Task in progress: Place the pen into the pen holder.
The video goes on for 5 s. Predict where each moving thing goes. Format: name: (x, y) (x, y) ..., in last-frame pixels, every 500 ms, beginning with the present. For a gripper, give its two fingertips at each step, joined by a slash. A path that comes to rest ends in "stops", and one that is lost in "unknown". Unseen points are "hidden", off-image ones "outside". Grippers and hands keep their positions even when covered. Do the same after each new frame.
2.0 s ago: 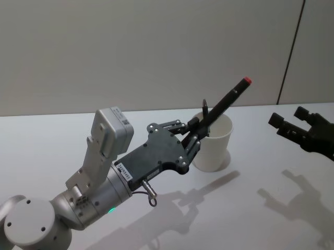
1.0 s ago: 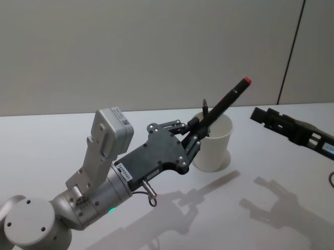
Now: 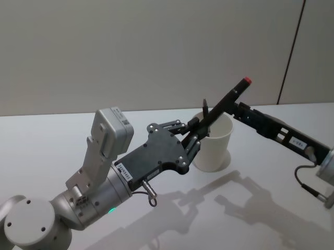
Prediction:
robot's left gripper: (198, 124)/(204, 129) (198, 124)/(204, 129) (198, 124)/(204, 129) (198, 124)/(204, 129) (198, 124)/(204, 129) (198, 124)/(204, 129) (198, 124)/(204, 129) (198, 124)/(204, 129) (198, 124)/(204, 130) (195, 117)/(211, 134) (188, 111)/(218, 142)
robot's right gripper: (225, 103)/(239, 105) (217, 99)/(233, 103) (211, 98)/(229, 105) (210, 97)/(227, 105) (213, 95)/(229, 104) (211, 93)/(227, 102) (210, 92)/(225, 100) (213, 93)/(221, 97) (217, 95)/(220, 97) stops

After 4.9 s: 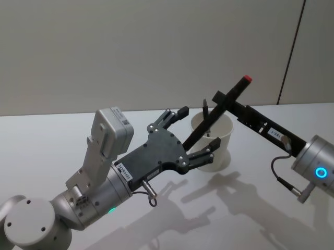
black marker with red ends: (216, 114) (228, 104) (246, 91) (248, 89) (236, 96) (226, 106) (222, 121) (217, 136) (212, 140) stops
robot's left gripper: (189, 112)/(217, 140) (187, 111)/(218, 142) (187, 111)/(218, 142) (188, 111)/(218, 142) (187, 111)/(218, 142) (187, 111)/(218, 142) (187, 111)/(218, 142) (187, 111)/(218, 142) (187, 111)/(218, 142) (187, 111)/(218, 142) (178, 105)/(209, 132)
robot's right gripper: (217, 95)/(221, 97) (227, 88)/(231, 88) (244, 76)/(250, 75) (244, 75)/(251, 72) (228, 83)/(235, 79) (220, 92)/(227, 89) (213, 97)/(227, 91) (205, 101)/(233, 89) (210, 96)/(243, 83) (232, 86)/(266, 75) (245, 100)/(281, 89)

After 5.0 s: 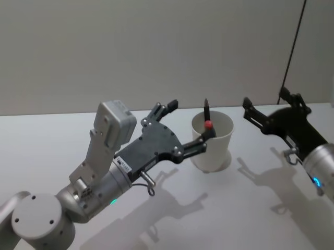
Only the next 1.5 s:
robot's left gripper: (178, 105)/(209, 132) (155, 94)/(188, 115) (139, 88)/(173, 105) (138, 88)/(172, 105)
robot's right gripper: (245, 100)/(281, 89) (257, 115)/(292, 104) stops

